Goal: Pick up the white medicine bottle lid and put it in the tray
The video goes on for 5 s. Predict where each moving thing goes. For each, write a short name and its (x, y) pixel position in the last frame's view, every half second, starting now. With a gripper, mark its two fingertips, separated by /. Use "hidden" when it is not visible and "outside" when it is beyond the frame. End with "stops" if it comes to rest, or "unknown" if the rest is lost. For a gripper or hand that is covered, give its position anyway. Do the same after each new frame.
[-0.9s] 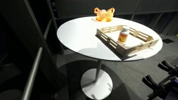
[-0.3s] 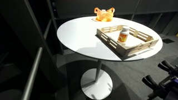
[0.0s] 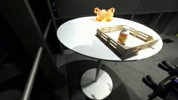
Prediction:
gripper: outside outside outside outside outside (146, 5)/(135, 6) (145, 17)/(134, 19) (140, 23)/(129, 25) (135, 25)/(125, 27) (130, 27)/(123, 28) (128, 27)/(123, 28)

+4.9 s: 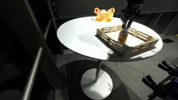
white medicine bottle lid: (126, 28) (126, 28) (126, 26) (128, 24) (133, 20) (137, 22) (134, 28) (129, 32) hidden hidden hidden
gripper: (128, 27)/(123, 28) (128, 27)/(124, 28) (127, 26)/(122, 26) (131, 23)/(125, 23) (137, 20)/(131, 19) (140, 22)/(134, 22) (136, 28)/(131, 28) (131, 33)/(126, 33) (131, 33)/(123, 33) (140, 21)/(129, 22) (160, 5)/(147, 6)

